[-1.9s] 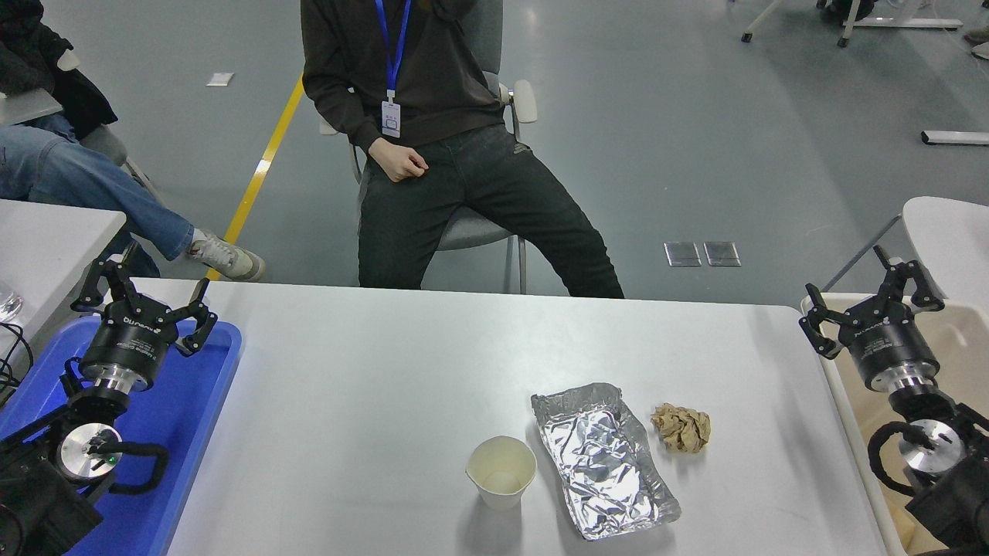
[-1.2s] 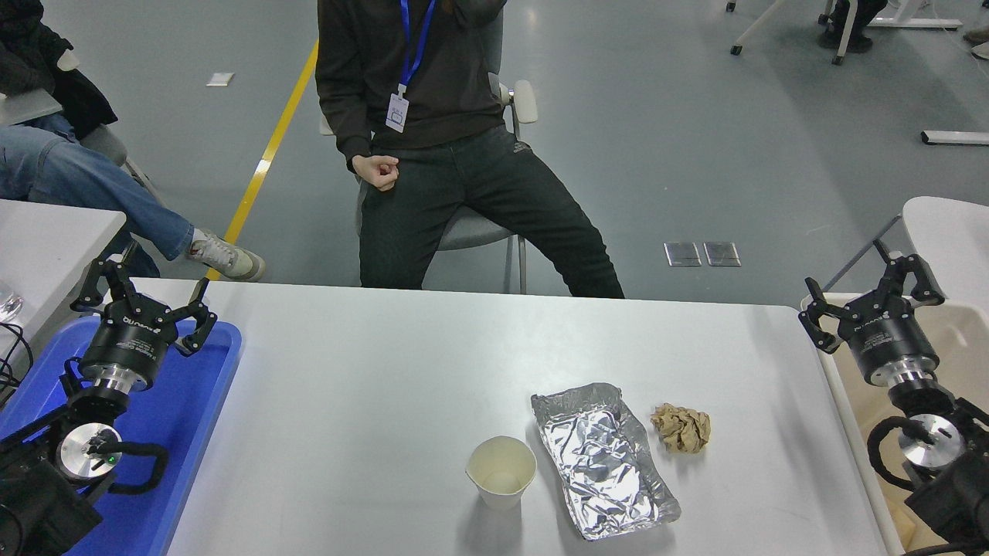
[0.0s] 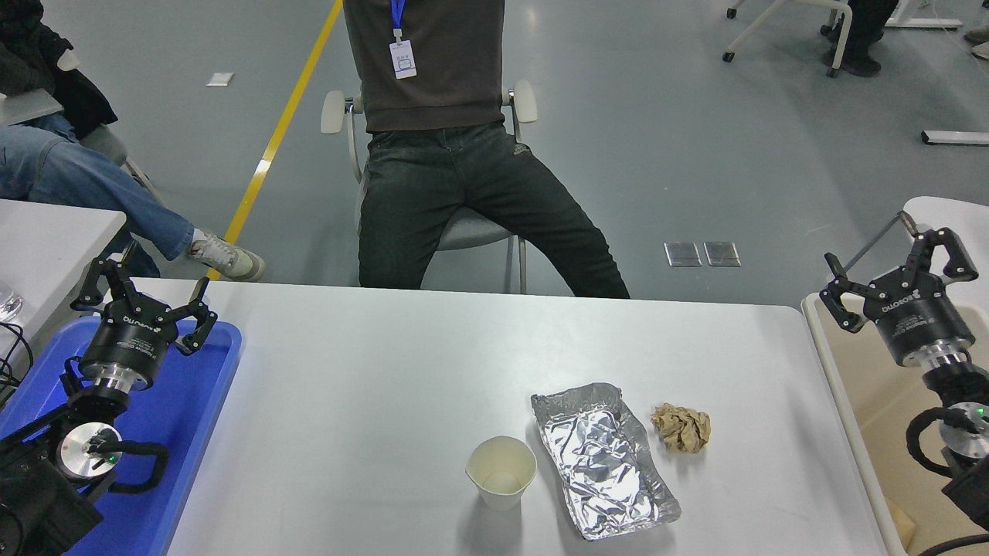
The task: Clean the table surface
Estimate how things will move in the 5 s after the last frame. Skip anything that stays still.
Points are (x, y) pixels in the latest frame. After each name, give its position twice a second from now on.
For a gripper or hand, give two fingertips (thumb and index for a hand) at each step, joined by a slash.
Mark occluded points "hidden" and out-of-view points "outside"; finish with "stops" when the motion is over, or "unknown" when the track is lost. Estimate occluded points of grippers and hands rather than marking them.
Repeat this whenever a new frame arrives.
robot's right gripper: (904, 211)/(835, 249) (868, 192)/(806, 239) (802, 160)/(753, 221) (691, 219)/(680, 279) (602, 311)/(620, 357) (537, 404)/(579, 432) (513, 435)/(565, 456) (494, 446)/(548, 466) (489, 460)/(545, 473) (502, 464)/(552, 473) (515, 472)/(529, 475)

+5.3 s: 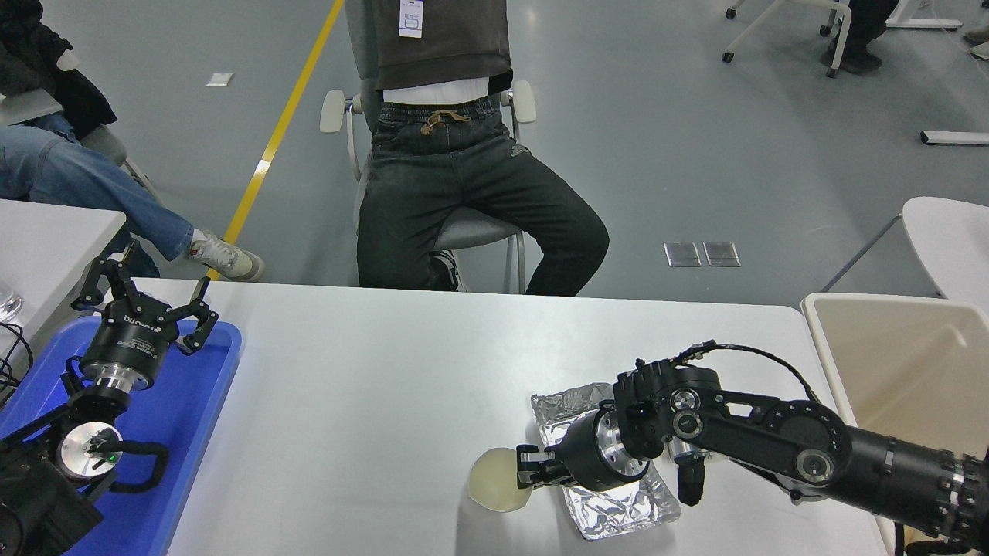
white paper cup: (499, 480) (497, 476) (526, 437) (585, 372) (652, 318) (719, 290) (793, 270) (850, 277) (906, 299) (957, 350) (975, 399)
robot's right gripper: (514, 484)/(514, 484) (510, 480)/(510, 480) (548, 440)/(548, 440) (612, 365)/(612, 365) (679, 314)/(679, 314) (746, 291)/(746, 291) (827, 270)/(827, 270) (883, 286)/(883, 286) (955, 316)/(955, 316) outside outside

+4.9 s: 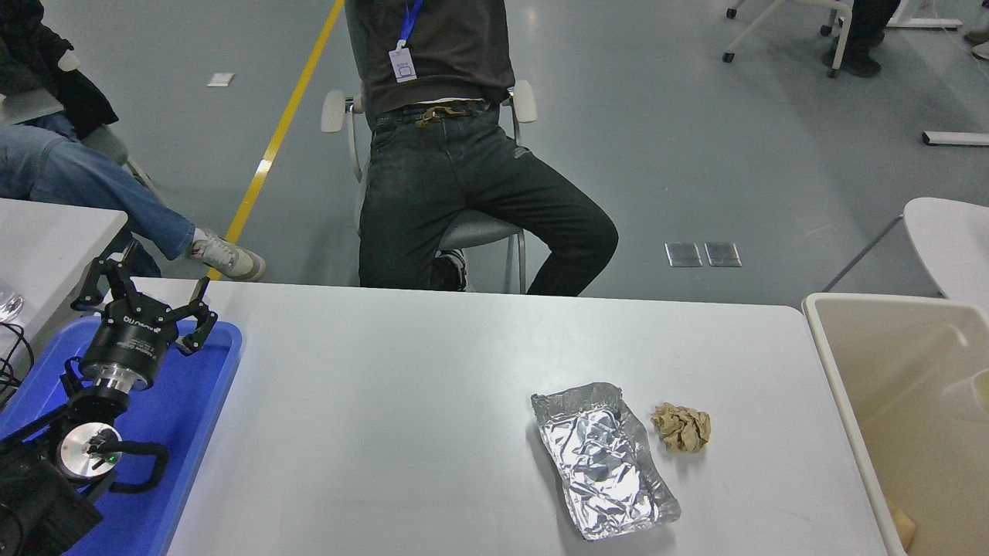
left hand: outside outside outside outside (381, 93)/(382, 113) (393, 112)/(389, 125) (401, 168)/(392, 179) (372, 156)/(369, 167) (382, 198)/(374, 206) (390, 214)/(383, 223) (404, 204)/(395, 214)
right hand: outside outside outside outside (413, 108)/(412, 123) (427, 104)/(424, 123) (475, 130)/(483, 147) (497, 132)/(509, 141) (562, 176)/(571, 186) (498, 185)/(502, 194) (493, 185)/(496, 193)
robot's right gripper: outside outside outside outside outside outside outside (932, 224)/(887, 281) (831, 211)/(778, 259) (804, 247)/(757, 291) (766, 250)/(725, 297)

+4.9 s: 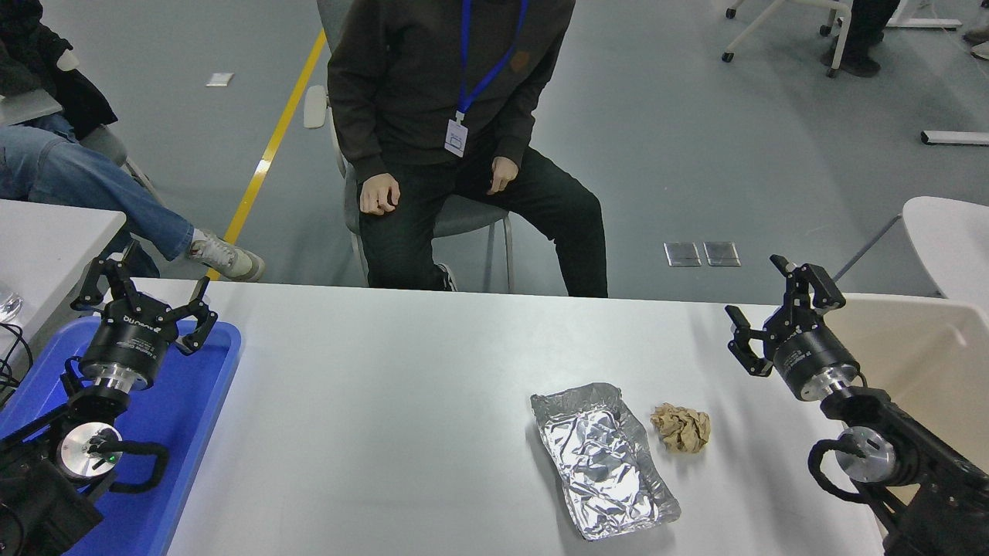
left hand: (396, 201)/(386, 210) (431, 213)/(423, 228) (426, 192)/(419, 209) (424, 190)/(410, 203) (422, 186)/(405, 201) (414, 183)/(397, 201) (392, 179)/(380, 195) (366, 170)/(357, 186) (357, 168)/(349, 184) (370, 167)/(364, 183) (389, 165)/(384, 180)
right hand: (491, 184)/(493, 193) (498, 187)/(505, 193) (504, 194)/(512, 200) (494, 189)/(504, 197) (493, 188)/(506, 211) (484, 190)/(497, 216) (461, 193)/(472, 219) (431, 195)/(439, 222) (421, 196)/(428, 222) (437, 191)/(444, 216) (458, 180)/(469, 204)
robot's right gripper: (772, 254)/(730, 300) (763, 239)/(730, 291) (736, 246)/(721, 301) (672, 296)/(686, 344) (648, 346)/(688, 386) (614, 383)/(666, 410) (612, 420)/(669, 431) (602, 461)/(659, 462) (621, 485)/(671, 485) (624, 483)/(627, 483) (624, 476)/(624, 476)

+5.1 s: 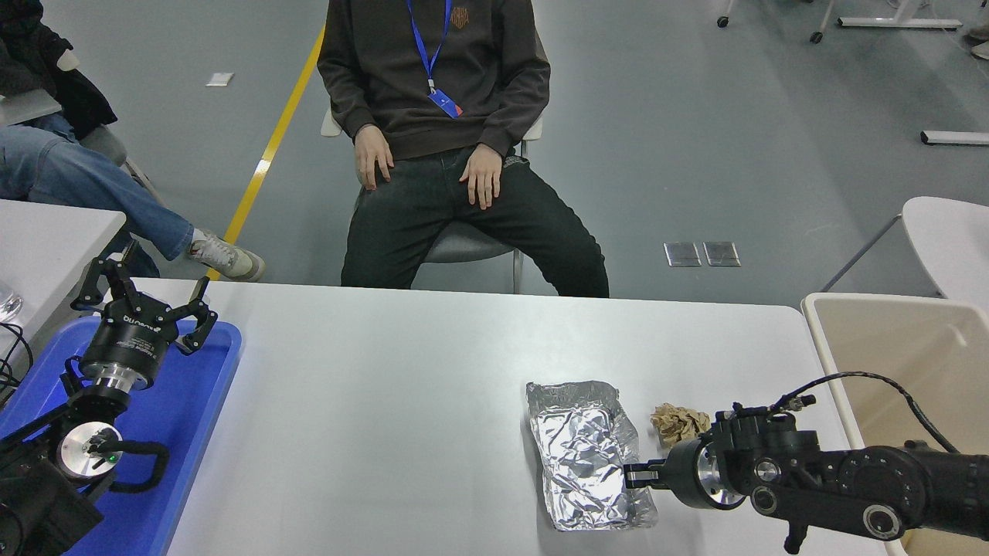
aluminium foil tray: (589, 456) (581, 433) (593, 373) (637, 314) (728, 280) (833, 274) (925, 295) (977, 340) (976, 377) (955, 381) (941, 374)
left hand: (391, 165)/(386, 179) (408, 155)/(394, 170) (413, 147)/(402, 162) (413, 147)/(400, 163) (414, 159)/(401, 176) (419, 178)/(404, 195) (422, 197)/(405, 214) (420, 190)/(405, 207) (418, 179)/(404, 196) (413, 165)/(399, 182) (403, 156)/(388, 173)
right hand: (460, 179)/(471, 202) (477, 155)/(493, 176) (538, 170)/(561, 185) (565, 178)/(594, 189) (583, 199)/(618, 212) (548, 220)/(582, 235) (505, 212)/(513, 220) (501, 197)/(509, 201) (497, 184)/(505, 189) (490, 171)/(498, 177) (479, 164)/(486, 170)
robot's right gripper: (624, 475)/(624, 475) (614, 457)/(614, 457) (624, 398)/(624, 398) (671, 334)/(671, 334) (771, 313)/(771, 313) (859, 318)/(859, 318) (934, 337)/(934, 337) outside outside (974, 422)/(974, 422) (969, 414)/(969, 414)

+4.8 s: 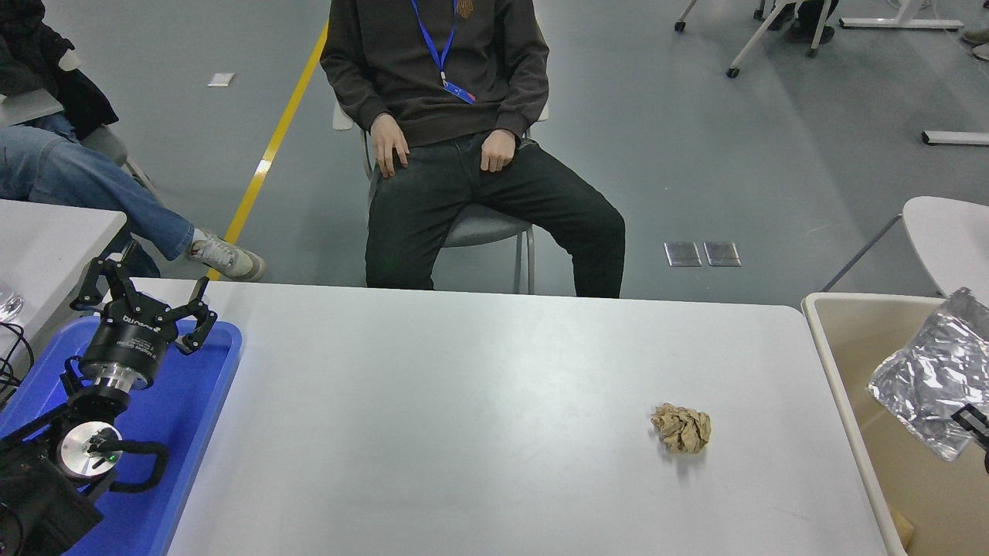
left hand: (406, 158)/(391, 175) (397, 154)/(383, 170) (396, 153)/(381, 169) (404, 134)/(394, 150) (435, 62)/(442, 77) (437, 25)/(449, 32) (429, 10)/(447, 14) (434, 18)/(449, 20) (438, 23)/(454, 23) (438, 28)/(452, 27) (441, 30)/(456, 30)
right hand: (482, 165)/(490, 171) (473, 162)/(481, 168) (470, 161)/(478, 168) (463, 138)/(467, 153) (446, 49)/(439, 84) (454, 1)/(447, 19) (448, 0)/(436, 12) (455, 2)/(443, 18) stops
robot's right gripper: (968, 416)/(968, 416) (951, 396)/outside (973, 390)/outside outside outside outside outside/(932, 290) (973, 222)/(894, 265) (877, 242)/(810, 287) (790, 284)/(743, 332) (807, 269)/(760, 315)

